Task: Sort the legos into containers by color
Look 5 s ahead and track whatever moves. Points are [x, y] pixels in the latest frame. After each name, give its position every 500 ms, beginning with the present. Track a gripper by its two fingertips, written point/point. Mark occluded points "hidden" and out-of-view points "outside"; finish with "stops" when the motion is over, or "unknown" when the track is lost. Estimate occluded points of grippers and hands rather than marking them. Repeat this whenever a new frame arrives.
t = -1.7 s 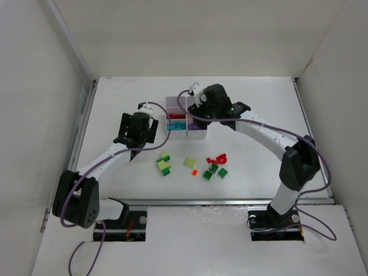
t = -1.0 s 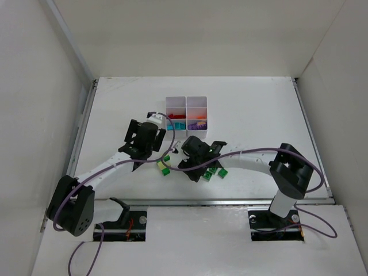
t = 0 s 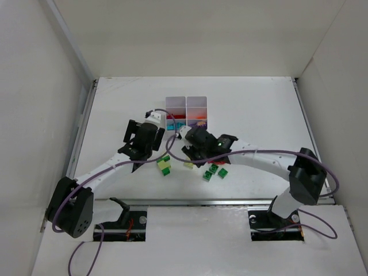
large rounded red piece: [221, 159] [221, 159] [221, 159] [221, 159] [221, 159] [221, 159] [221, 159] [221, 159] hidden hidden [174, 116]
robot's left gripper: [131, 133]/[152, 139] [130, 134]/[150, 138] [124, 134]/[144, 138] [128, 112]/[149, 116] [133, 103]/[154, 108] [138, 125]/[158, 131] [136, 128]/[156, 134] [135, 129]/[155, 135] [134, 129]/[154, 135] [124, 132]/[145, 135] [117, 134]/[139, 136]
robot's right gripper: [193, 161]/[196, 158] [194, 113]/[198, 112] [189, 113]/[201, 111] [199, 99]/[218, 96] [213, 110]/[234, 107] [213, 137]/[232, 133] [213, 154]/[229, 151] [217, 157]/[228, 156] [217, 147]/[226, 145] [172, 99]/[182, 98] [167, 104]/[177, 104]

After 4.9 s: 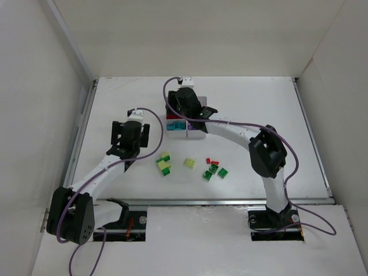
robot's right gripper: [167, 106]/[177, 105] [168, 107]/[179, 106] [167, 107]/[181, 103] [194, 139]/[206, 131] [206, 159]/[213, 155] [206, 162]/[213, 158] [206, 156]/[207, 155] [181, 106]/[183, 105] [177, 114]/[184, 111] [181, 115]/[193, 108] [209, 160]/[222, 154]

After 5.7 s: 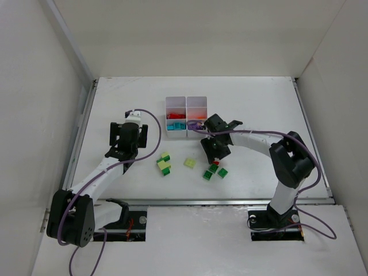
small oblong red piece: [215, 163] [217, 163] [213, 154] hidden hidden hidden [174, 113] stops
robot's right gripper: [209, 163]/[219, 159] [213, 162]/[215, 161] [208, 149]/[208, 149] [173, 105]/[174, 105] [171, 115]/[178, 108] [184, 119]/[196, 108] [215, 169]/[230, 162] [220, 176]/[232, 171] [222, 171]/[228, 168] [202, 105]/[209, 104] [190, 101]/[197, 100]

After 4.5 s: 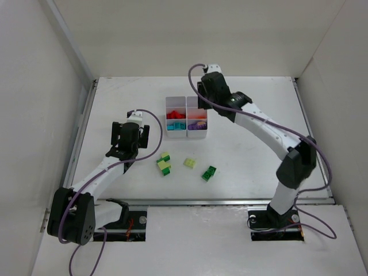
dark green square brick: [206, 176] [206, 176] [206, 176] [206, 176] [206, 176] [205, 177] [176, 202] [171, 202] stops
robot's right gripper: [200, 101]/[207, 100] [190, 100]/[197, 100] [187, 102]/[202, 101] [206, 152]/[219, 144] [212, 171]/[223, 165] [213, 168]/[216, 166] [213, 168]/[213, 168] [208, 156]/[208, 156] [201, 147]/[211, 141] [209, 171]/[217, 165] [204, 153]/[208, 151]

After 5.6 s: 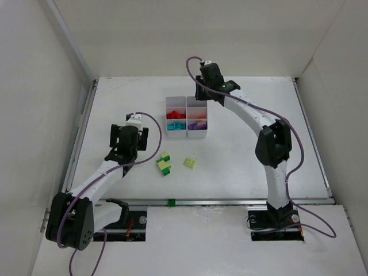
robot's left gripper: [117, 137]/[138, 139] [117, 137]/[138, 139] [117, 137]/[138, 139] [118, 137]/[139, 139] [115, 137]/[137, 137] [113, 133]/[136, 133] [116, 131]/[139, 131] [116, 132]/[139, 132] [116, 132]/[139, 132] [116, 132]/[139, 132] [107, 133]/[131, 131]
robot's right gripper: [197, 95]/[201, 95] [192, 100]/[205, 99] [183, 106]/[200, 99] [194, 132]/[216, 129] [195, 142]/[217, 143] [164, 192]/[185, 188] [175, 202]/[195, 202] [163, 205]/[183, 204] [168, 203]/[183, 202] [167, 202]/[175, 202] [179, 140]/[187, 140]

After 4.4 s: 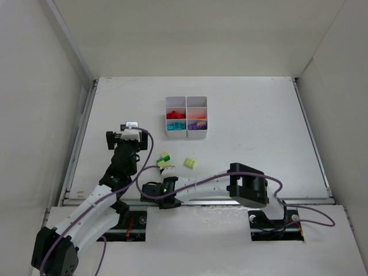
robot's left gripper: [116, 132]/[139, 132] [111, 132]/[134, 131] [106, 138]/[128, 138] [122, 133]/[141, 143] [146, 134]/[153, 154] [165, 146]/[156, 164] [162, 146]/[154, 165] [156, 153]/[150, 173] [153, 152]/[149, 173] [153, 150]/[151, 171] [152, 148]/[151, 169]
robot's right gripper: [166, 203]/[174, 202] [169, 160]/[177, 160] [194, 106]/[201, 106] [193, 102]/[200, 102] [190, 105]/[205, 103] [189, 109]/[205, 102] [191, 158]/[202, 146] [191, 166]/[196, 158] [183, 148]/[188, 143] [171, 104]/[177, 100] [176, 108]/[182, 104]

